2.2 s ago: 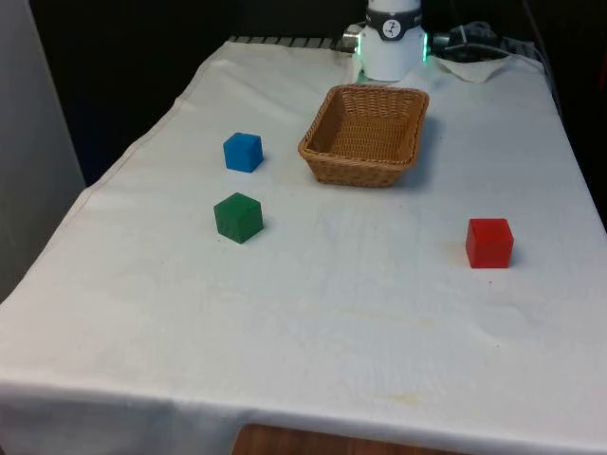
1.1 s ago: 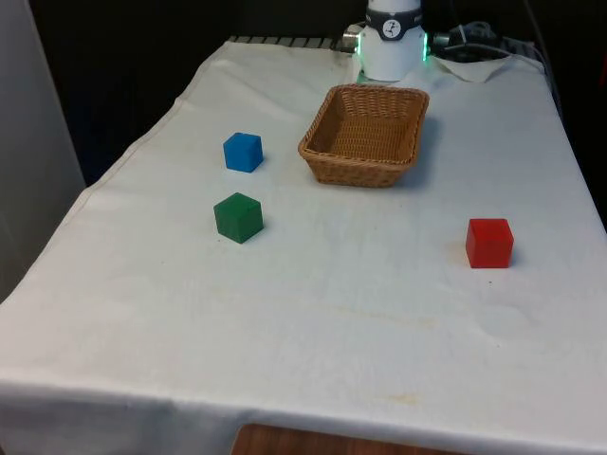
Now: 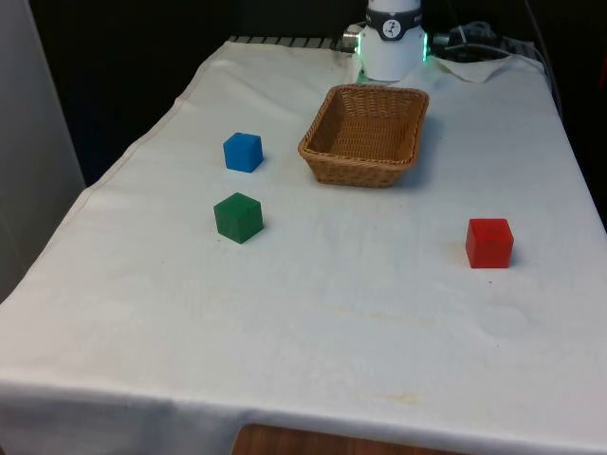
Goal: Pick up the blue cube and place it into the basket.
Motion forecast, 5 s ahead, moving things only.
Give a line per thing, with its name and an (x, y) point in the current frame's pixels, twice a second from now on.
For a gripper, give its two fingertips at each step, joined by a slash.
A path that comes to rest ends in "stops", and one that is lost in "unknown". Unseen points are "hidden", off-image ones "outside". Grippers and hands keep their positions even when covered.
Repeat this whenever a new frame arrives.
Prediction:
black two-finger gripper: outside (281, 2)/(346, 10) (269, 18)/(333, 29) (257, 34)/(318, 47) (245, 47)/(303, 62) (232, 53)/(287, 71) (230, 68)/(283, 88) (228, 82)/(279, 104) (223, 97)/(272, 120) (215, 113)/(261, 137) (209, 128)/(254, 151)

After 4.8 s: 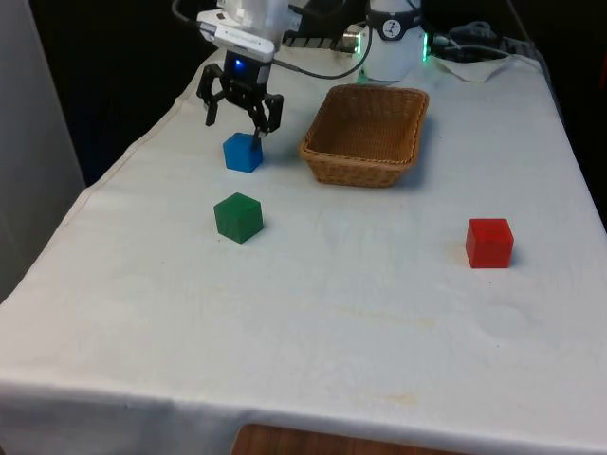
blue cube: (243, 152) (243, 152) (243, 152) (240, 152) (237, 152) (232, 150) (228, 146) (226, 139) (232, 122) (246, 109) (258, 93)
black two-finger gripper: (209, 124)/(254, 148) (211, 133)/(254, 155) (212, 134)/(255, 156) (210, 134)/(252, 157) (209, 135)/(249, 157) (214, 138)/(245, 156) (215, 136)/(240, 152) (214, 127)/(239, 144) (219, 111)/(246, 127) (232, 98)/(260, 114) (245, 82)/(274, 98)

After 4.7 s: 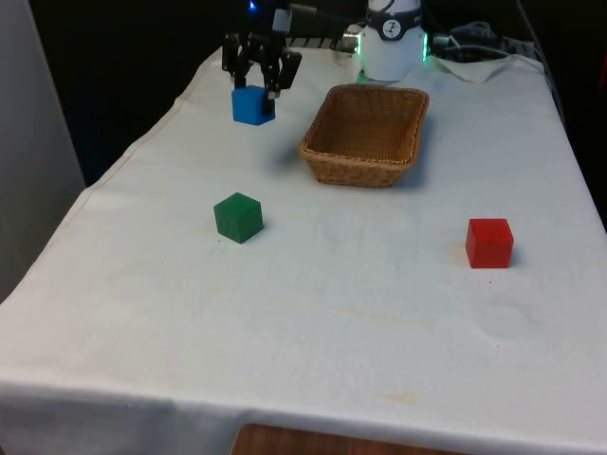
blue cube: (253, 105) (262, 85) (270, 65) (280, 74) (289, 84) (306, 94) (325, 102) (347, 110) (365, 128) (366, 135) (366, 140)
black two-finger gripper: (240, 94)/(268, 110) (248, 75)/(277, 90) (256, 56)/(285, 70) (265, 66)/(294, 79) (274, 77)/(304, 89) (290, 87)/(321, 97) (310, 97)/(341, 105) (331, 106)/(363, 114) (348, 123)/(381, 130) (344, 126)/(387, 133) (341, 128)/(392, 135)

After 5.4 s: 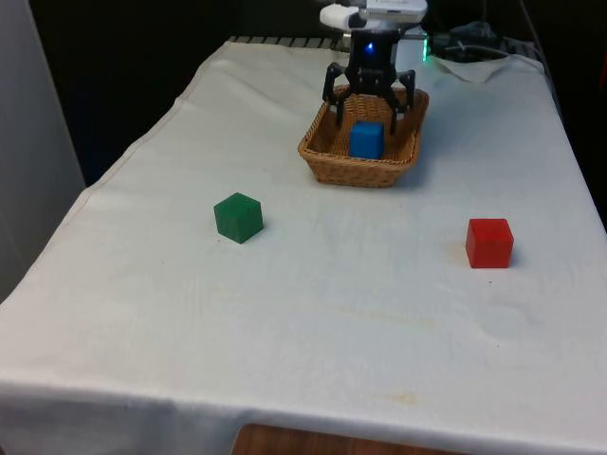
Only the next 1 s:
black two-finger gripper: (339, 125)/(393, 133) (333, 113)/(390, 121) (327, 101)/(387, 110)

